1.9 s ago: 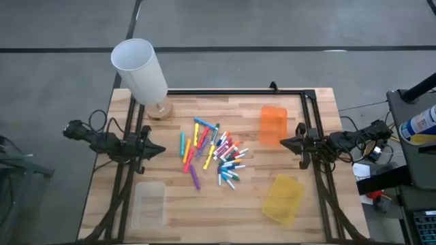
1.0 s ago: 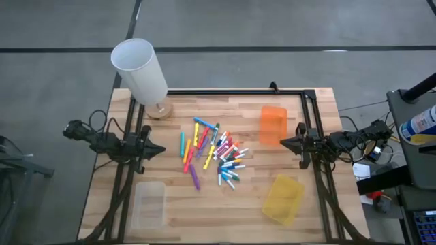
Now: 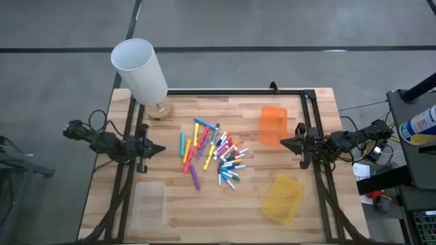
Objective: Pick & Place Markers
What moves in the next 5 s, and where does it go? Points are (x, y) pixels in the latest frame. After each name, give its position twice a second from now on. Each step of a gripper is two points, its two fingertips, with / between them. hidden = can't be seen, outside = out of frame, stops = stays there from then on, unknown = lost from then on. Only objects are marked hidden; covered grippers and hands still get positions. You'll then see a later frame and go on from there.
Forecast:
robot's right gripper: (280, 142)/(280, 142) (275, 139)/(275, 139) (266, 143)/(266, 143) (237, 151)/(237, 150) (228, 159)/(227, 151) (227, 162)/(225, 154) (229, 159)/(227, 152) (229, 159)/(228, 154) stops

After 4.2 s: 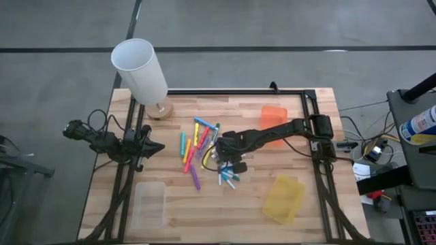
white marker with dark cap: hidden hidden hidden hidden hidden (241, 138) (252, 132) (264, 126) (273, 122) stops
robot's right gripper: (229, 158)/(228, 154) (228, 160)/(227, 157) (228, 159)/(228, 155) (229, 158)/(228, 156) (226, 154)/(226, 151) (239, 136)/(240, 134) (258, 123)/(260, 121) (272, 122)/(274, 121) (270, 124)/(272, 123) (268, 125)/(273, 122) (259, 120)/(263, 116)

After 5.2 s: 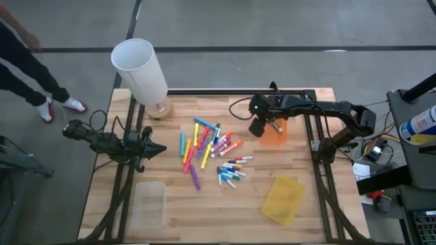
white marker with orange cap: (231, 148) (231, 148) (231, 148) (231, 148) hidden hidden (248, 132) (263, 126) (271, 126) stops
robot's right gripper: (253, 124)/(255, 118) (239, 142)/(239, 136) (230, 148)/(229, 142) (233, 152)/(232, 146) (233, 150)/(233, 148) (233, 146)/(233, 145) (244, 132)/(245, 130) (257, 125)/(258, 124) (269, 128)/(270, 127) (273, 128)/(273, 128) (247, 127)/(247, 127)

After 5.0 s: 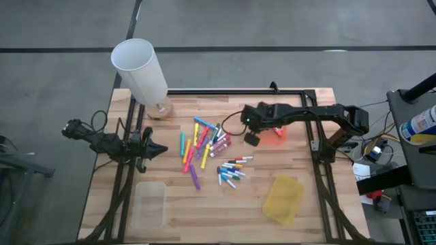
white marker with purple cap: (221, 149) (221, 149) (221, 149) (221, 149) (221, 149) hidden hidden (243, 132) (270, 123) (272, 125) (272, 127)
robot's right gripper: (247, 127)/(247, 127) (224, 144)/(224, 138) (224, 148)/(223, 142) (221, 151)/(220, 145) (222, 154)/(221, 148) (224, 153)/(224, 151) (225, 148)/(225, 146) (240, 133)/(241, 131) (266, 119)/(268, 118) (270, 123)/(272, 122) (269, 124)/(271, 123)

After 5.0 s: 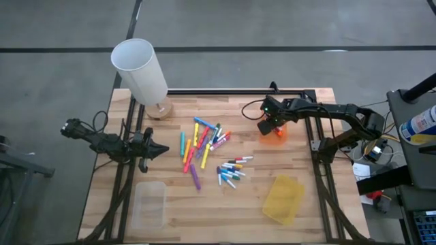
white marker with pink cap: (220, 143) (220, 143) (220, 143) (220, 143) (220, 143) (220, 143) hidden (227, 142) (238, 134) (252, 124) (270, 122)
robot's left gripper: (169, 150)/(169, 150) (169, 150)/(169, 150) (169, 150)/(169, 150) (169, 149)/(169, 149) (169, 149)/(169, 149) (169, 149)/(169, 149) (169, 149)/(169, 149) (169, 149)/(169, 149) (161, 138)/(161, 138) stops
robot's right gripper: (269, 124)/(271, 123) (268, 125)/(272, 122) (247, 123)/(248, 118) (230, 141)/(230, 133) (218, 143)/(217, 136) (219, 147)/(217, 140) (221, 151)/(219, 146) (224, 151)/(224, 150) (229, 140)/(229, 138) (247, 121)/(249, 119) (267, 118)/(269, 117)

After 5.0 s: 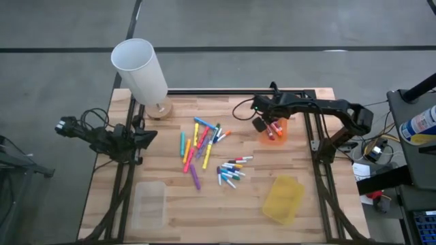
robot's right gripper: (267, 118)/(269, 117) (267, 122)/(270, 121) (263, 117)/(269, 114) (258, 114)/(264, 111) (249, 115)/(254, 110) (228, 116)/(232, 110) (224, 129)/(225, 123) (223, 140)/(223, 134) (222, 143)/(222, 137) (223, 140)/(223, 136) (225, 141)/(225, 139)

